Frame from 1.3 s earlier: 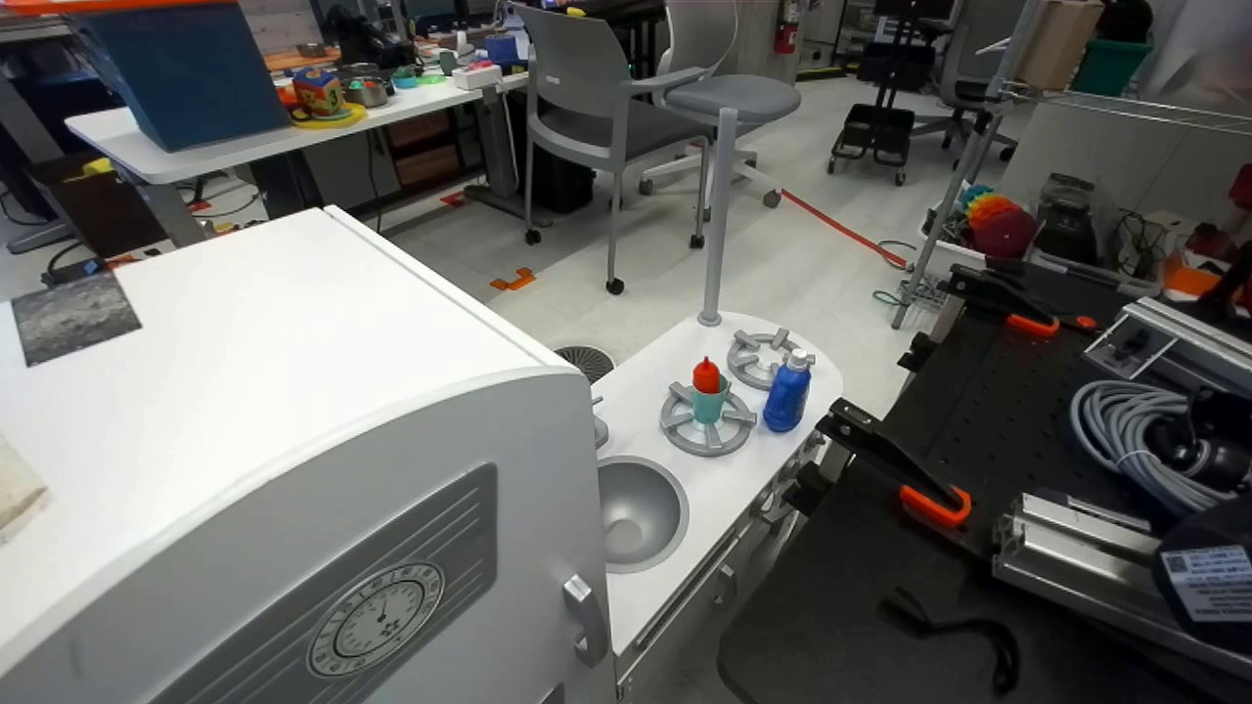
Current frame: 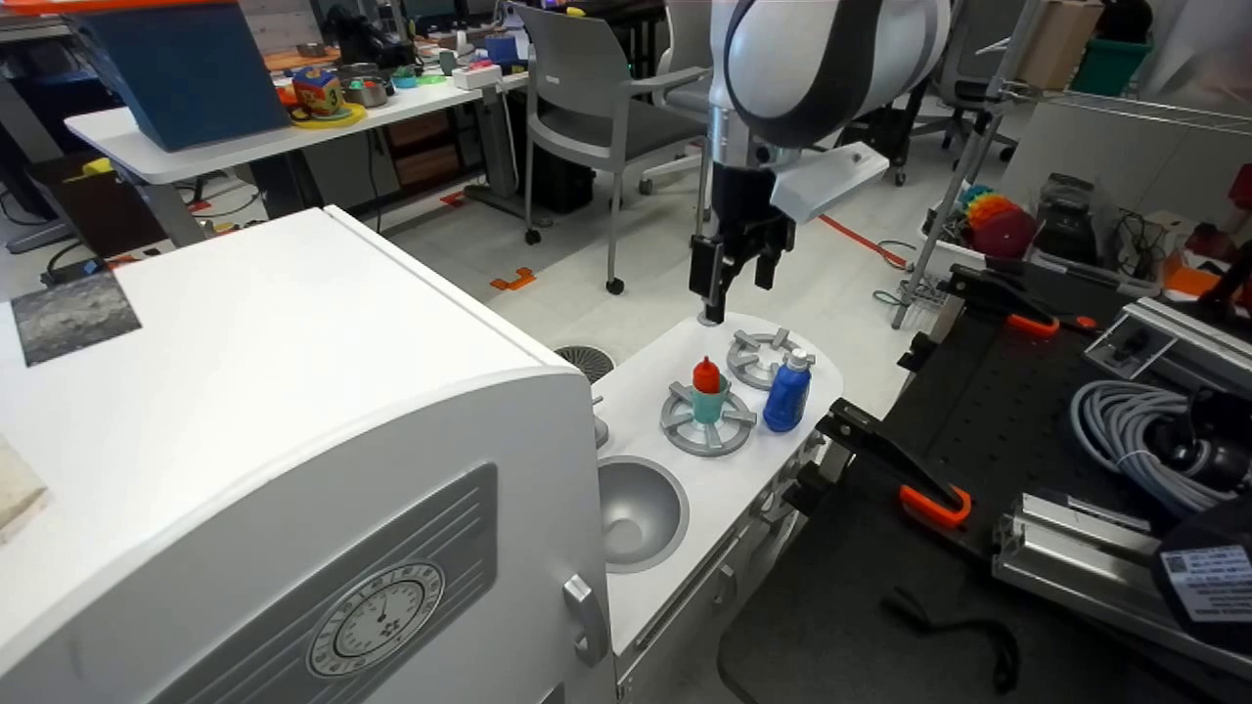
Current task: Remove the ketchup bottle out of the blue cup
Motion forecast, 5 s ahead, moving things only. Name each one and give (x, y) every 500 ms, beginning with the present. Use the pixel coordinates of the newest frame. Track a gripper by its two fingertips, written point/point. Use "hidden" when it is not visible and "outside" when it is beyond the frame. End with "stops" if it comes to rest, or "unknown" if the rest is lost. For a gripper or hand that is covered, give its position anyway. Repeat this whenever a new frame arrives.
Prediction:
red ketchup bottle: (706, 389) (706, 389) (706, 389) (707, 389) (708, 389) (708, 383) (708, 364) (700, 321) (691, 279) (682, 292) (677, 320)
gripper: (763, 288)/(718, 319) (741, 326)/(700, 358) (730, 350)/(691, 385) (716, 373)/(698, 390) (714, 374)/(699, 390) (715, 373)/(699, 388) (717, 349)/(699, 364) (722, 293)/(699, 305) (705, 250)/(681, 258) (696, 282)/(674, 290) (687, 308)/(666, 315)

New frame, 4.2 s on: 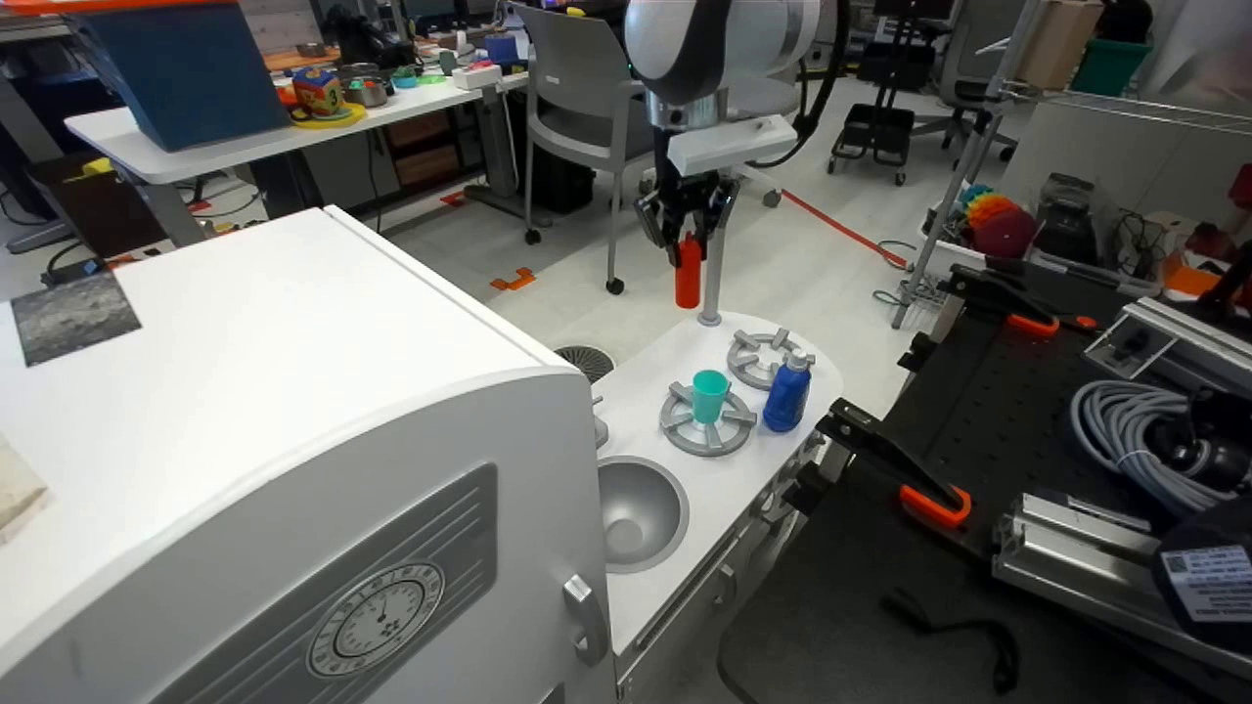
red ketchup bottle: (687, 272) (679, 305) (677, 328) (679, 334) (685, 332) (689, 334) (693, 336) (702, 340) (711, 344) stops
gripper: (701, 259)/(678, 267) (689, 294)/(668, 301) (690, 318)/(669, 325) (692, 323)/(670, 330) (697, 321)/(675, 328) (707, 314)/(686, 321) (706, 320)/(684, 327) (714, 330)/(692, 337) (725, 330)/(696, 341) (735, 321)/(684, 342) (737, 343)/(680, 363)

